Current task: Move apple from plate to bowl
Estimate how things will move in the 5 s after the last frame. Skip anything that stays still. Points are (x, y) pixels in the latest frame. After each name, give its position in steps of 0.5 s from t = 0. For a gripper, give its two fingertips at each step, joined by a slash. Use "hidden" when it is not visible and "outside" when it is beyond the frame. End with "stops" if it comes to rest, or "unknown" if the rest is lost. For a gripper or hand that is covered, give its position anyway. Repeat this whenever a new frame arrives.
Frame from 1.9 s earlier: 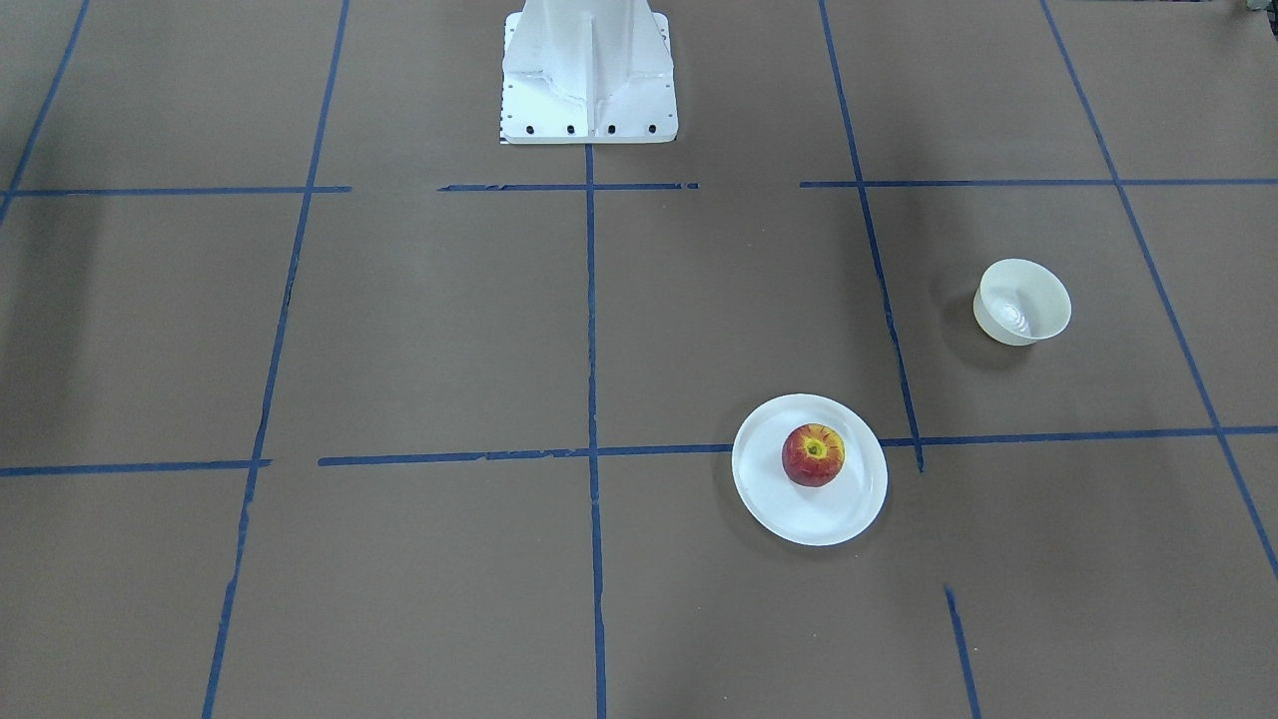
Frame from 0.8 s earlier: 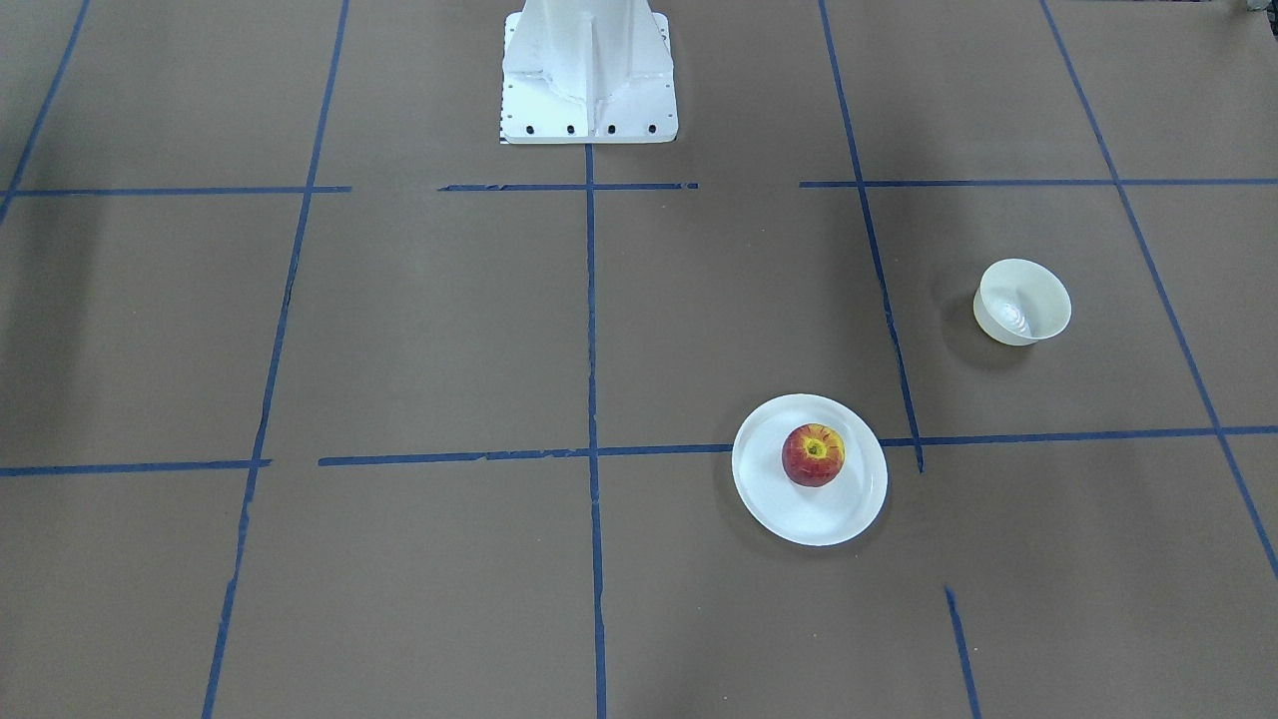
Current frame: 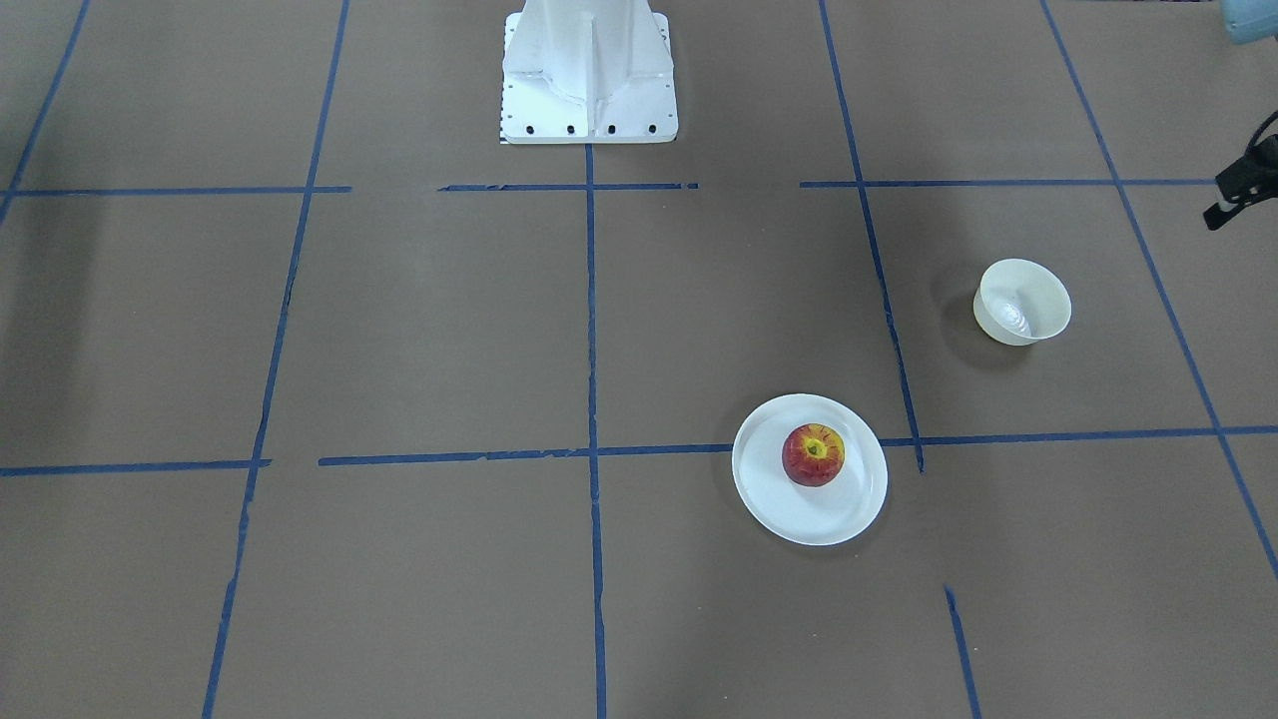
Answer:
red apple: (813, 455) (813, 455) (813, 455) (813, 455) (813, 455) (813, 455) (813, 455) (816, 455) (874, 444) (932, 434) (990, 423)
robot's left gripper: (1167, 250)/(1090, 241) (938, 274)/(865, 261) (837, 356)/(764, 345) (836, 433)/(762, 427) (861, 464)/(785, 460) (862, 471)/(787, 467) (858, 476)/(784, 472) (845, 471)/(775, 466) (832, 465)/(769, 459) (862, 474)/(807, 469) (1004, 436)/(947, 427)

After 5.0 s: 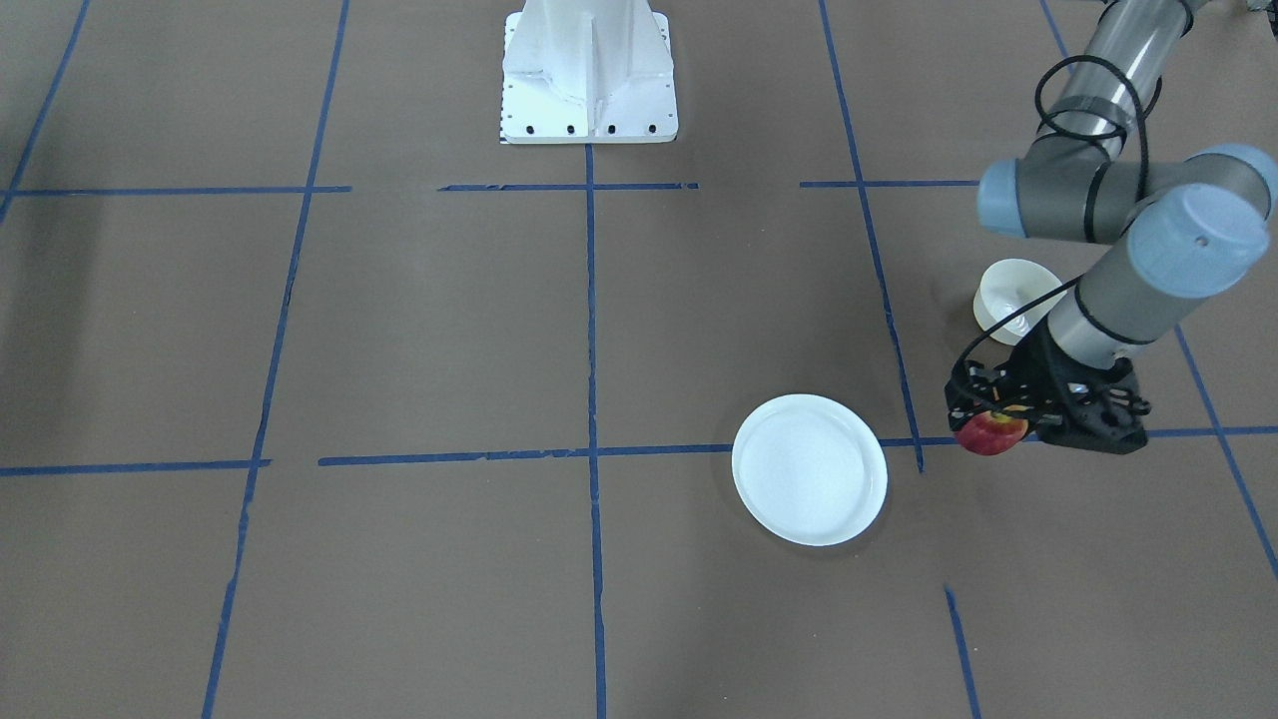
red apple: (990, 423) (1021, 383) (1052, 342) (1083, 302) (1068, 295) (1050, 289) (1032, 284) (1023, 286) (1015, 288) stops
robot's left gripper: (1004, 436)/(947, 427) (1103, 342)/(1047, 334) (1106, 312)/(1053, 305) (1098, 312)/(1047, 306) (1072, 302)/(1025, 294) (1043, 293)/(997, 286) (1040, 295)/(995, 288) (1032, 300)/(987, 294) (1035, 302)/(981, 294) (1036, 280)/(975, 268) (1073, 233)/(1005, 218)

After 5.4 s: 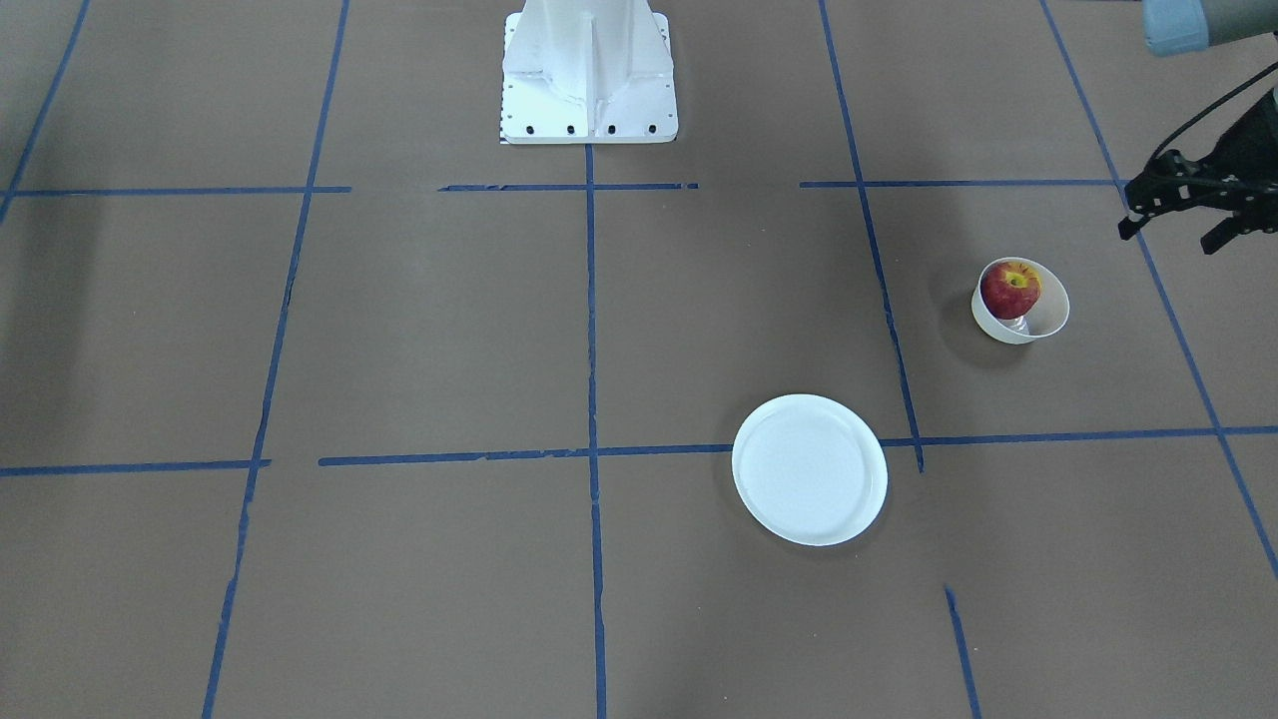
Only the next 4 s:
robot's left gripper: (1196, 251)/(1120, 236) outside/(1275, 261) outside outside stops

